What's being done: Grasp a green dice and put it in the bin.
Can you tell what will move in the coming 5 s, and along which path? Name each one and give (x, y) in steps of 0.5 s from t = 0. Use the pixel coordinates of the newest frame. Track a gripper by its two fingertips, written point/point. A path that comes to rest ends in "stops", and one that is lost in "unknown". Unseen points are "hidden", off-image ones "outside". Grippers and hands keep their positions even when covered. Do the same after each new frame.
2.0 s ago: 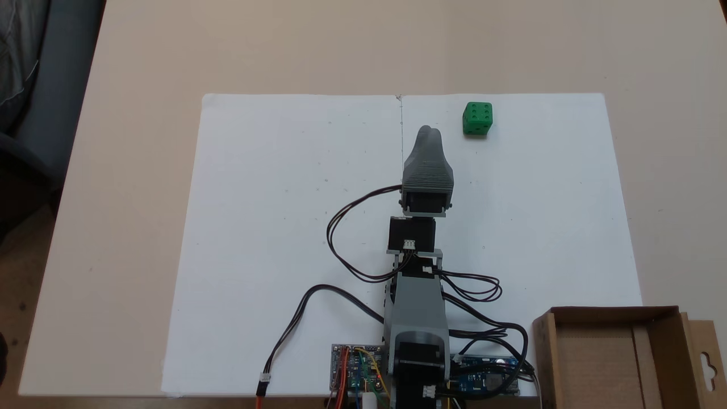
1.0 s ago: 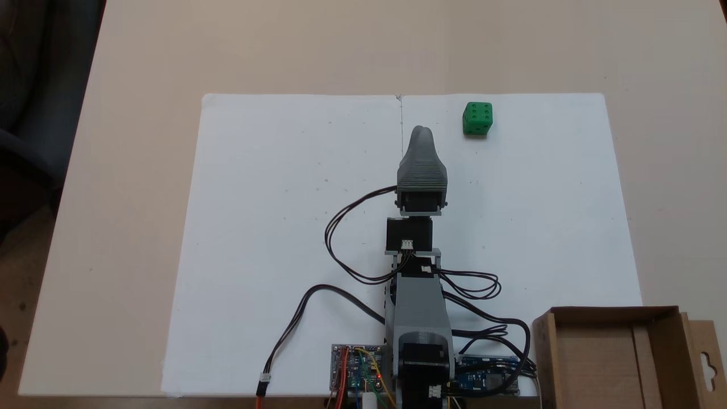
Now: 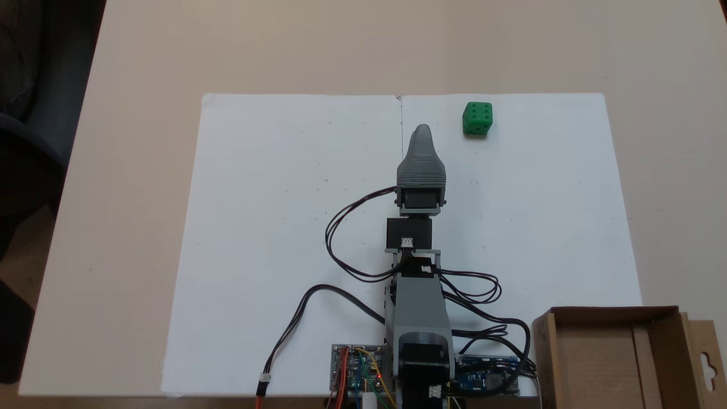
gripper: (425, 139)/(419, 137) (419, 73)/(415, 96) (416, 29)/(412, 71) outside/(414, 46) (420, 37)/(418, 84) (449, 33)/(442, 81) (470, 34)/(464, 80) (479, 47)/(473, 88) (479, 47)/(477, 87) (493, 36)/(489, 77) (487, 49)/(486, 87)

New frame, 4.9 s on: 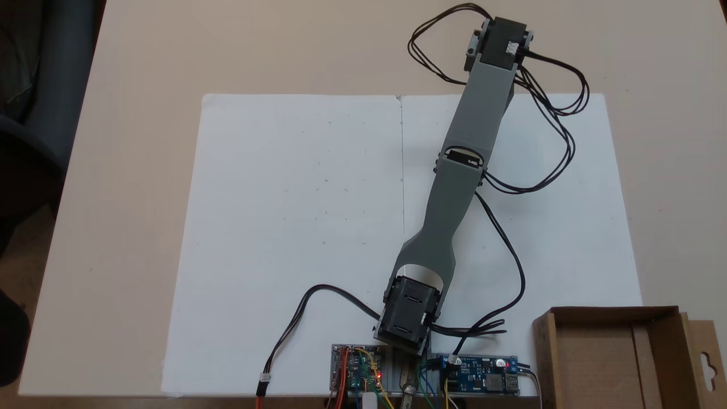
gripper: (488, 46)/(487, 85) (484, 59)/(483, 95) (488, 57)/(486, 93) (490, 60)/(488, 96) (487, 64)/(485, 100) (483, 74)/(482, 107) (482, 80)/(481, 110) (482, 80)/(481, 110) (483, 84)/(482, 106) (490, 87)/(489, 104) (506, 72)/(499, 91)

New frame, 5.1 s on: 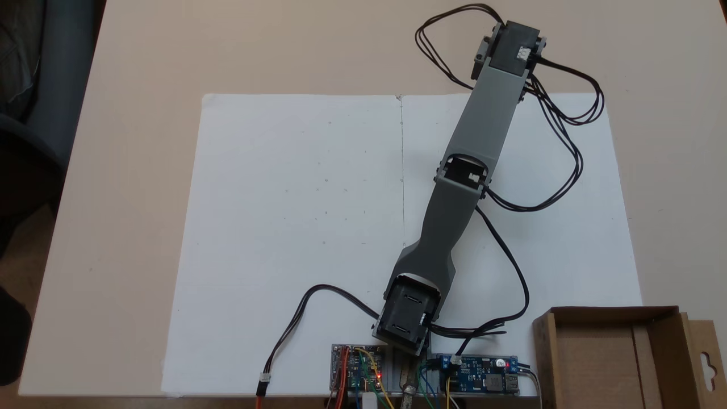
green dice: hidden hidden hidden hidden hidden (635, 354) (628, 373) stops
gripper: (499, 83)/(492, 102) (576, 101)/(559, 119) (686, 210)/(658, 220) (712, 302)/(682, 308) (705, 355)/(676, 357) outside/(673, 358) outside/(673, 349) (717, 154)/(660, 179) (549, 3)/(522, 54) (418, 88)/(413, 130) (410, 149)/(406, 184)

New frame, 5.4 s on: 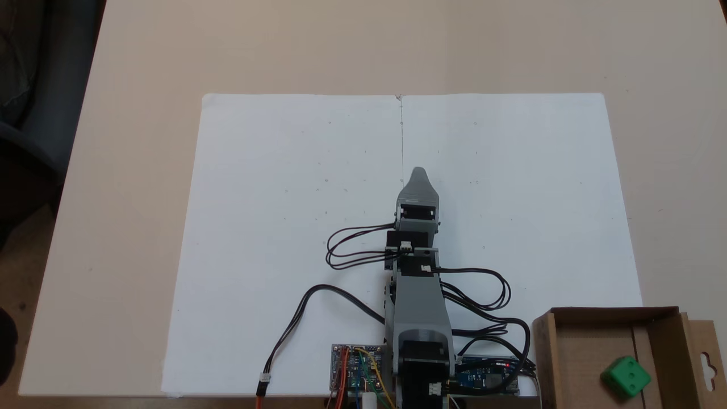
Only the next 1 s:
gripper: (417, 155)/(411, 184) (418, 132)/(411, 150) (424, 137)/(416, 137)

